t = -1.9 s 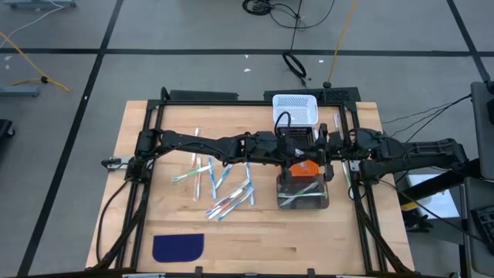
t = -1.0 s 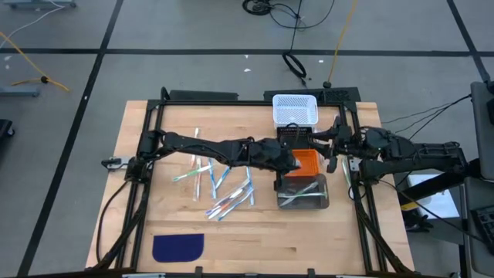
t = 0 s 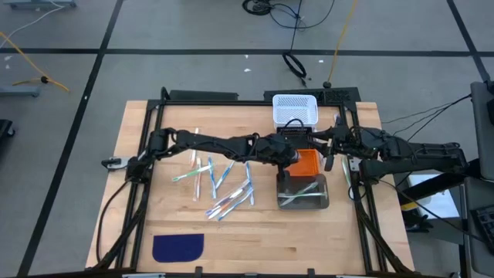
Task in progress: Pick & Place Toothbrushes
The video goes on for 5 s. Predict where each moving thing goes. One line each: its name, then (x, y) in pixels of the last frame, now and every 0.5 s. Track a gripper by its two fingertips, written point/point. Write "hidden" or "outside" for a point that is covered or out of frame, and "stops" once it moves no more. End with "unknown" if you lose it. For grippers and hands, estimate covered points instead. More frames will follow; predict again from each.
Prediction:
pink wrapped toothbrush: (296, 158) (294, 157) (294, 156) (296, 157) (299, 159) (302, 158) stops
robot's left gripper: (298, 160)/(298, 161) (296, 157)/(297, 161) (298, 153)/(300, 163) (304, 150)/(307, 161) (308, 151)/(311, 163) (308, 152)/(310, 164) (298, 151)/(300, 162) stops
robot's right gripper: (307, 140)/(308, 135) (307, 140)/(308, 135) (307, 140)/(308, 135) (307, 140)/(308, 135) (307, 139)/(309, 134) (307, 140)/(309, 135) (315, 136)/(318, 133) (323, 134)/(328, 133) (334, 134)/(339, 133) (336, 136)/(341, 135) (339, 140)/(343, 139)

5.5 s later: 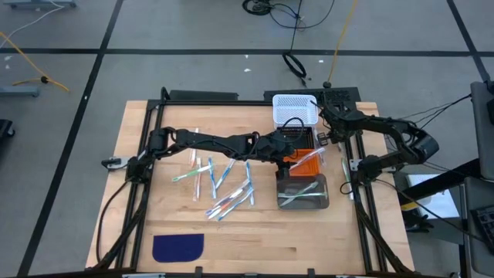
purple wrapped toothbrush: (337, 134) (336, 131) (320, 133) (313, 137) (309, 137) (309, 138) (307, 141) (303, 146) (296, 155) stops
robot's left gripper: (294, 151)/(297, 163) (294, 151)/(297, 162) (296, 147)/(300, 158) (301, 136)/(305, 145) (307, 130)/(309, 139) (309, 134)/(309, 137) (309, 137)/(309, 137) (302, 148)/(302, 148) (294, 161)/(294, 161) stops
robot's right gripper: (340, 142)/(341, 142) (339, 133)/(339, 133) (320, 129)/(321, 128) (312, 136)/(313, 136) (310, 140)/(310, 139) stops

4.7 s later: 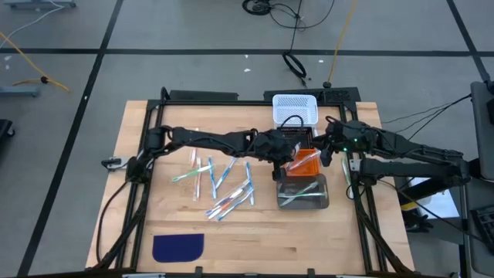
purple wrapped toothbrush: (294, 155) (293, 157) (295, 156) (300, 155) (302, 157) stops
robot's right gripper: (310, 143)/(312, 140) (310, 143)/(312, 140) (310, 143)/(312, 140) (310, 143)/(312, 140) (317, 149)/(319, 147) (324, 143)/(327, 141) (326, 137)/(329, 136) (322, 138)/(326, 137) (317, 139)/(324, 138) (319, 142)/(323, 141) (322, 139)/(323, 139)

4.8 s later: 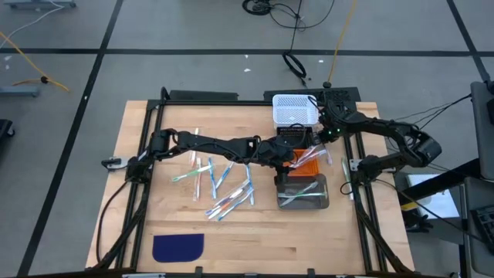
pale pink wrapped toothbrush: (325, 146) (326, 139) (325, 133) (320, 132) (313, 138) (312, 144) (308, 149) (307, 150) (296, 151) (296, 153) (299, 154)
robot's left gripper: (294, 158)/(295, 168) (295, 158)/(296, 168) (297, 157)/(299, 167) (304, 152)/(307, 161) (310, 148)/(312, 156) (313, 144)/(314, 153) (313, 148)/(314, 151) (311, 155)/(311, 155) (300, 159)/(300, 159) (297, 150)/(297, 150) (298, 152)/(298, 152)
robot's right gripper: (321, 141)/(322, 141) (324, 131)/(324, 131) (326, 123)/(326, 123) (318, 127)/(318, 127) (311, 135)/(311, 134) (309, 140)/(309, 139) (305, 143)/(305, 142) (305, 144)/(305, 142) (306, 140)/(306, 136) (304, 141)/(304, 138) (304, 133)/(305, 130)

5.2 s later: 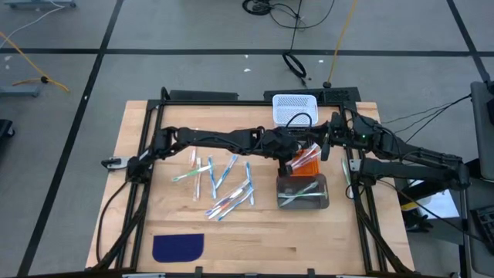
robot's left gripper: (298, 154)/(298, 154) (298, 158)/(298, 159) (297, 160)/(297, 161) (295, 158)/(296, 164) stops
robot's right gripper: (304, 133)/(305, 129) (306, 129)/(307, 126) (306, 129)/(307, 126) (306, 129)/(307, 126) (306, 131)/(307, 128) (316, 142)/(317, 140) (337, 159)/(339, 158) (339, 164)/(341, 163) (339, 167)/(343, 164) (342, 170)/(346, 167) (342, 170)/(346, 167)

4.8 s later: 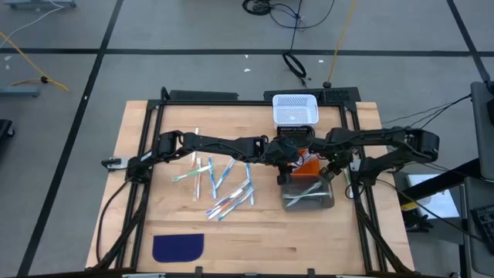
green wrapped toothbrush: (347, 175) (347, 175) (347, 174) (346, 172) (346, 169) (345, 165) (340, 159) (328, 149) (318, 142) (315, 147) (312, 152)
robot's left gripper: (296, 158)/(297, 166) (295, 158)/(296, 166) (294, 158)/(294, 167) (292, 159)/(293, 167) (291, 159)/(291, 168) (291, 159)/(291, 168) (291, 159)/(292, 168) (295, 156)/(297, 164) (306, 149)/(308, 157) (314, 145)/(316, 153) (316, 153)/(316, 154)
robot's right gripper: (342, 171)/(346, 168) (342, 170)/(345, 167) (344, 166)/(346, 164) (345, 164)/(348, 163) (346, 166)/(349, 165) (347, 164)/(348, 164) (341, 147)/(341, 147) (325, 128)/(326, 128) (315, 127)/(316, 127) (310, 136)/(310, 136) (309, 142)/(309, 141)

